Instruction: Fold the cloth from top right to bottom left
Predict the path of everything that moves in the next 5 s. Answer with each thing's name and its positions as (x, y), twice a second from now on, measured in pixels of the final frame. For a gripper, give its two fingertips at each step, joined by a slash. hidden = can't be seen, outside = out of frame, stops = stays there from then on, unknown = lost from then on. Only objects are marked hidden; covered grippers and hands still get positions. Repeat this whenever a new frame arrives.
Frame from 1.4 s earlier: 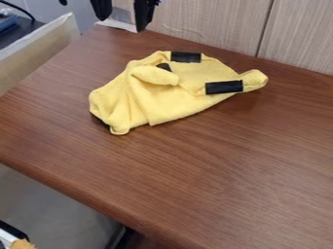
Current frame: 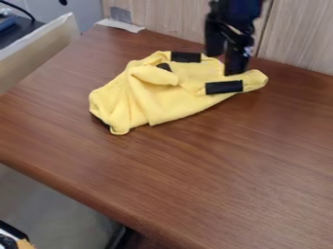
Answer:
yellow cloth with black strips: (164, 90) (165, 91) (166, 91) (166, 92) (164, 88) (158, 73) (147, 72) (139, 75) (137, 81) (137, 85) (142, 86)
black robot gripper: (213, 56)/(233, 74) (229, 71)/(244, 87) (245, 87)/(255, 100) (245, 90)/(250, 98) (238, 60)/(242, 66) (196, 23)/(200, 27) (147, 25)/(152, 30) (112, 44)/(118, 48) (102, 69)/(109, 72) (95, 76)/(112, 82) (99, 62)/(126, 72)

